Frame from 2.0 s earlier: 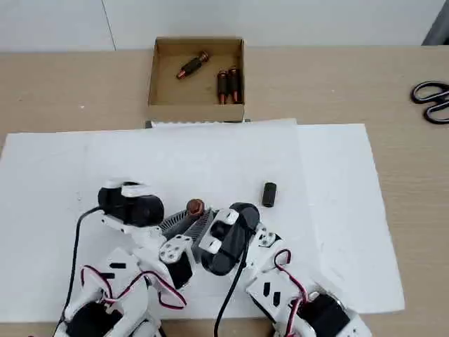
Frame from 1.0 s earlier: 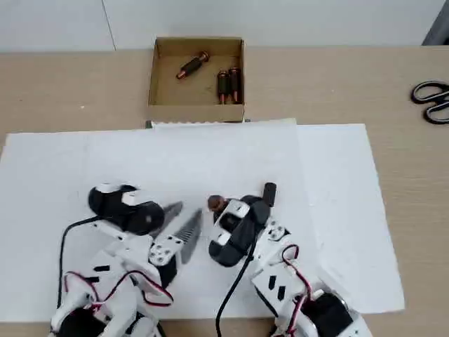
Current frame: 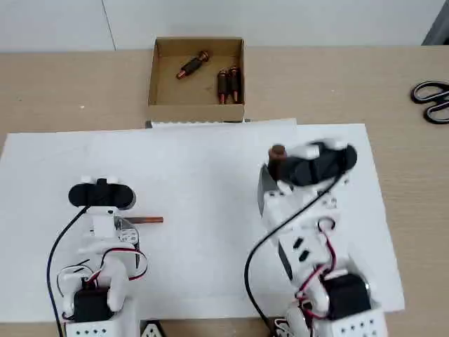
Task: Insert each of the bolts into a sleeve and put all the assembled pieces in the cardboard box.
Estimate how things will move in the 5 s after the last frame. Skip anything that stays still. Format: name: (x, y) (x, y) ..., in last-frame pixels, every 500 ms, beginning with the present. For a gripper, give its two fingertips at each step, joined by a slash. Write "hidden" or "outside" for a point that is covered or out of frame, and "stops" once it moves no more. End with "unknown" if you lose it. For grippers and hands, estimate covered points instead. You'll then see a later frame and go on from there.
copper bolt: (278, 163) (241, 89) (221, 64) (212, 73) (203, 81) stops
black sleeve: (278, 167) hidden hidden hidden hidden (206, 88) stops
assembled bolt and sleeve: (193, 65) (193, 65) (192, 63) (190, 60) (188, 56) stops
right gripper: (265, 166)/(284, 162) (233, 94)/(249, 89) (215, 69)/(232, 62) (208, 74)/(227, 65) (201, 78)/(222, 69) (209, 87)/(230, 78) (240, 113)/(261, 106) (253, 151)/(275, 145) (260, 189)/(283, 186) (258, 196)/(281, 193) (256, 195)/(276, 193)

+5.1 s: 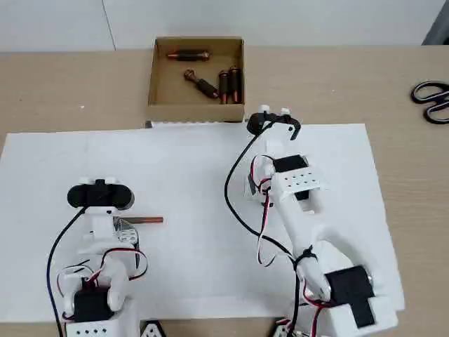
black sleeve: (266, 195) (263, 195) (266, 162) hidden hidden hidden (317, 222) stops
left gripper: (120, 199)/(126, 199) (120, 199)/(126, 199) (120, 199)/(126, 199) (98, 198)/(104, 199) (78, 187)/(86, 185) (79, 200)/(90, 200) (92, 217)/(107, 214) (119, 221)/(137, 209) (121, 227)/(137, 218) (122, 228)/(138, 220) (123, 225)/(133, 220)
right gripper: (256, 195)/(274, 193) (255, 195)/(271, 193) (257, 159)/(274, 158) (290, 151)/(307, 152) (305, 186)/(322, 187) (307, 209)/(324, 210) (307, 223)/(325, 225) stops

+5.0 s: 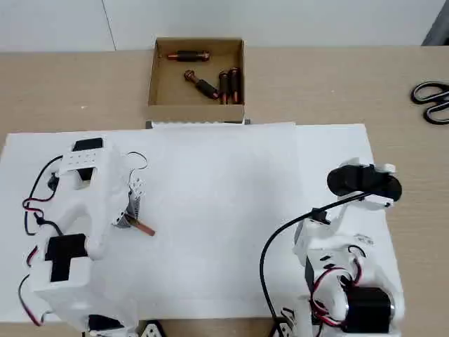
copper bolt: (134, 222) (132, 179) (144, 159) (156, 180) (166, 192) (175, 199) (177, 201) (183, 208) (189, 214) (197, 218) (202, 221)
black sleeve: (318, 219) (322, 210) (295, 214) (260, 218) (233, 228) (213, 236) (209, 228) (207, 225) stops
white paper sheet: (193, 212) (181, 216) stops
left gripper: (123, 225)/(133, 220) (123, 174)/(132, 170) (139, 156)/(151, 153) (149, 175)/(164, 171) (160, 185)/(173, 181) (169, 190)/(181, 188) (172, 192)/(185, 190) (179, 203)/(197, 202) (185, 213)/(209, 214) (182, 216)/(213, 220) (174, 214)/(210, 221)
right gripper: (308, 220)/(326, 223) (311, 208)/(330, 210) (284, 212)/(302, 210) (251, 220)/(267, 213) (226, 232)/(240, 222) (206, 241)/(219, 228) (200, 233)/(213, 218) (200, 230)/(210, 215) (199, 227)/(206, 211) (199, 226)/(205, 209) (199, 227)/(204, 208)

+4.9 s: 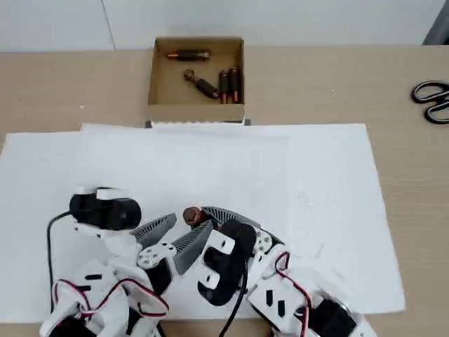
copper bolt: (201, 84) (201, 84) (201, 84) (201, 84) (201, 84) (201, 84) (201, 84) (196, 87) (184, 93) (170, 100) (170, 100)
black sleeve: (206, 88) (206, 88) (206, 88) (206, 88) (206, 88) (206, 88) (206, 88) (200, 90) (188, 96) (176, 103) (176, 103)
copper bolt: (203, 221) (205, 218) (215, 209) (266, 167) (265, 114) (243, 58) hidden (210, 83) stops
black sleeve: (206, 222) (208, 219) (218, 210) (267, 171) (266, 119) (244, 62) hidden (212, 88) stops
left gripper: (175, 215)/(211, 221) (165, 210)/(194, 216) (141, 202)/(148, 203) (137, 190)/(143, 190) (142, 190)/(147, 190) stops
right gripper: (199, 227)/(204, 208) (201, 224)/(208, 205) (210, 214)/(221, 197) (255, 169)/(274, 162) (254, 116)/(274, 113) (224, 61)/(241, 55) (207, 69)/(222, 62) (202, 76)/(220, 66) (222, 75)/(242, 65) (260, 83)/(281, 77) (303, 126)/(323, 126)

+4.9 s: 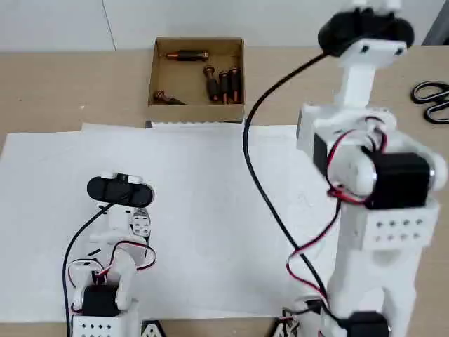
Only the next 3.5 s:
right gripper: (303, 119)/(323, 119) (302, 172)/(319, 172) (290, 195)/(300, 194) (289, 194)/(296, 194) (298, 195)/(305, 195) (305, 196)/(311, 196) stops

